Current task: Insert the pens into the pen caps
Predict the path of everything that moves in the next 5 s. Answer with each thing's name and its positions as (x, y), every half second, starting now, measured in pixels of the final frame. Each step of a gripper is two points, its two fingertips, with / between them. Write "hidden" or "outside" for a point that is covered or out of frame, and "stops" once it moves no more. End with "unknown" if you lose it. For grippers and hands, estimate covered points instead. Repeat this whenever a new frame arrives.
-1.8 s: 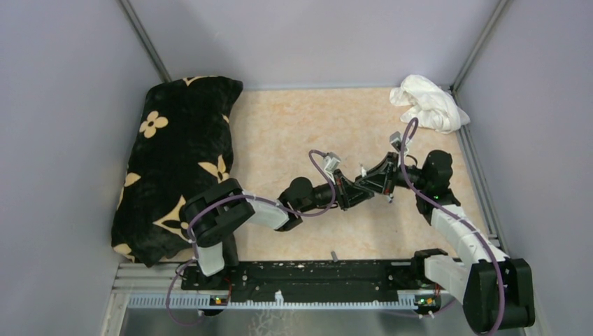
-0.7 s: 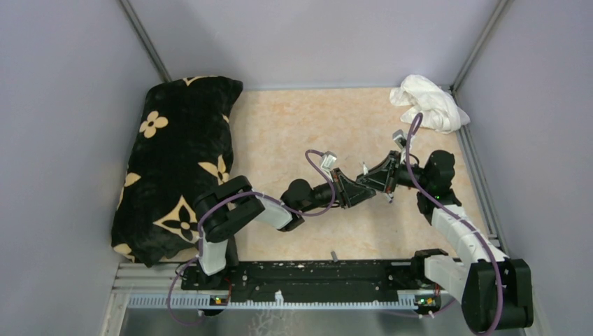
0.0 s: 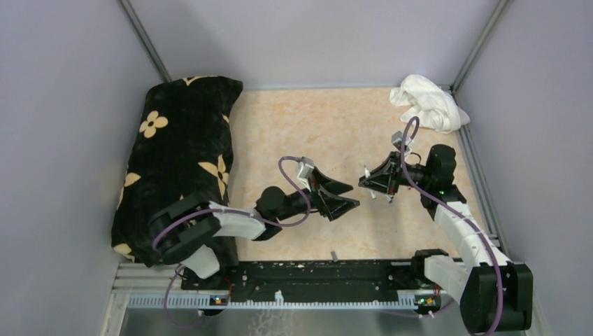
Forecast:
robot's left gripper: (352, 187)/(359, 202) (359, 170)/(367, 180) (368, 177)/(370, 180) (369, 175)/(369, 175) (370, 171)/(370, 171) (352, 167)/(361, 176) (315, 195)/(329, 206) (321, 263)/(334, 265) (327, 260)/(337, 258) (327, 253)/(335, 252) (329, 253)/(333, 253)

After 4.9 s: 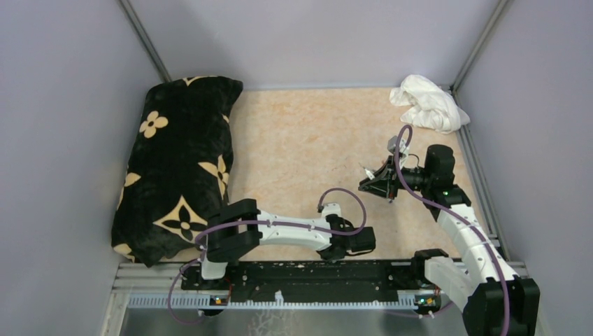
grey pen cap: hidden (321, 232) (315, 226) (309, 218) (310, 218) hidden (332, 178) (343, 160) (351, 156) (356, 157) (359, 159)
robot's left gripper: (329, 254)/(334, 254) (325, 239)/(327, 239) (304, 212)/(311, 213) (305, 214)/(311, 214) (306, 218)/(311, 218) (309, 216)/(309, 216) (327, 187)/(327, 187) (345, 157)/(345, 157) (354, 156)/(354, 156) (358, 158)/(358, 158) (360, 161)/(360, 161)

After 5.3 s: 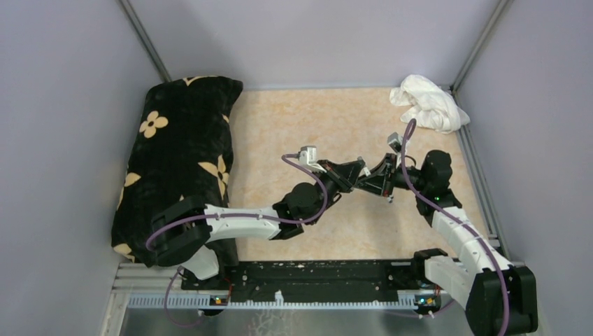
grey pen cap: (360, 161) (361, 162) (361, 165) (359, 169) (358, 172) (358, 173) (359, 173) (360, 172) (360, 172) hidden hidden
robot's left gripper: (362, 162)/(362, 162) (361, 164)/(365, 164) (352, 166)/(370, 167) (336, 156)/(357, 168) (348, 163)/(357, 171) (358, 168)/(363, 173) (361, 167)/(365, 170) (365, 171)/(367, 172) (367, 169)/(368, 169) (368, 168)/(371, 167) (366, 172)/(378, 171)

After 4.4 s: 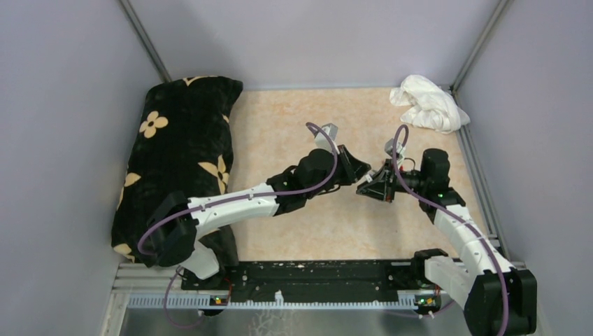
robot's left gripper: (368, 167)/(370, 167) (366, 172)/(378, 171) (355, 177)/(377, 176) (346, 174)/(365, 179) (357, 167)/(367, 170) (361, 168)/(367, 170) (364, 168)/(366, 168) (364, 167)/(367, 167) (365, 168)/(368, 167) (368, 170)/(370, 169) (377, 175)/(380, 174)

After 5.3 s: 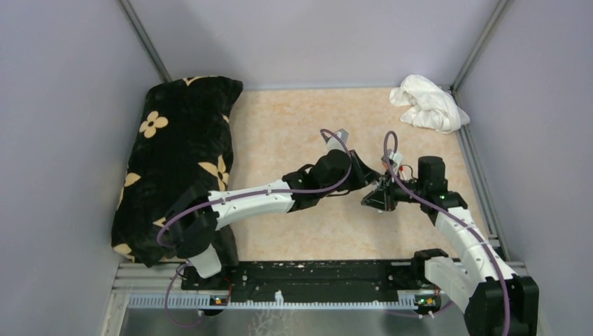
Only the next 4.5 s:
robot's left gripper: (377, 180)/(380, 179) (379, 190)/(382, 190) (375, 190)/(378, 189) (359, 217)/(377, 218) (328, 207)/(348, 219) (310, 205)/(329, 216) (310, 203)/(329, 213) (313, 197)/(332, 208) (297, 140)/(318, 148) (258, 107)/(283, 120)
robot's right gripper: (361, 199)/(362, 198) (367, 208)/(368, 207) (364, 208)/(364, 208) (361, 186)/(361, 184) (364, 182)/(364, 181) (371, 189)/(372, 189) (373, 191)/(374, 190) (373, 192)/(376, 191) (386, 159)/(409, 143) (427, 96)/(466, 83)

